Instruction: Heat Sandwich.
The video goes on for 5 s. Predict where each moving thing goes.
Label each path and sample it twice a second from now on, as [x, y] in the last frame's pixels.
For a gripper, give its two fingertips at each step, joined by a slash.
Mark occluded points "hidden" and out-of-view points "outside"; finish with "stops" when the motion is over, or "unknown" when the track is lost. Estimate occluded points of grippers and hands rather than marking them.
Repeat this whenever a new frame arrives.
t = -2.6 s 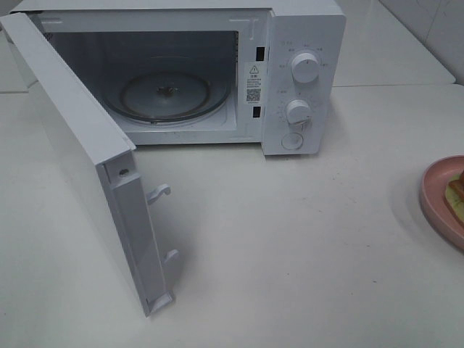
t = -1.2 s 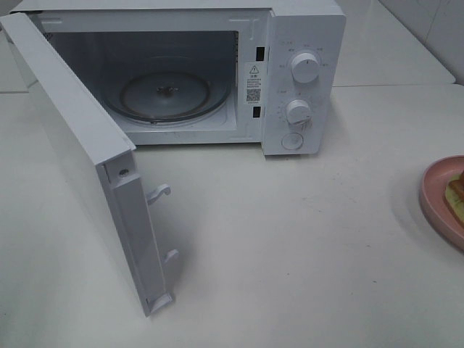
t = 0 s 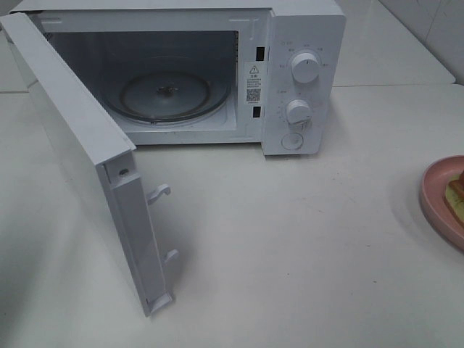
white microwave door: [80, 156] [82, 155] [84, 153] [86, 152] [103, 144] [119, 135] [132, 119] [146, 104] [147, 100] [149, 95] [149, 92]
black robot gripper: outside outside outside [51, 110]/[53, 122] [80, 117]/[83, 125] [109, 125]/[113, 129] [137, 112]/[143, 116] [165, 99]/[173, 103] [173, 91]/[180, 94] [181, 83]/[189, 85] [191, 80]/[198, 81]

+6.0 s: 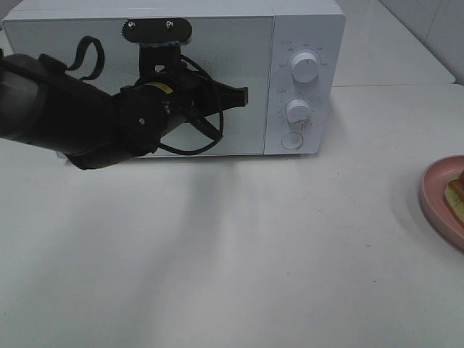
black robot gripper: [196, 76]/[203, 78] [172, 85]/[179, 89] [157, 98]/[163, 103] [95, 139]/[101, 146] outside outside outside outside outside outside outside

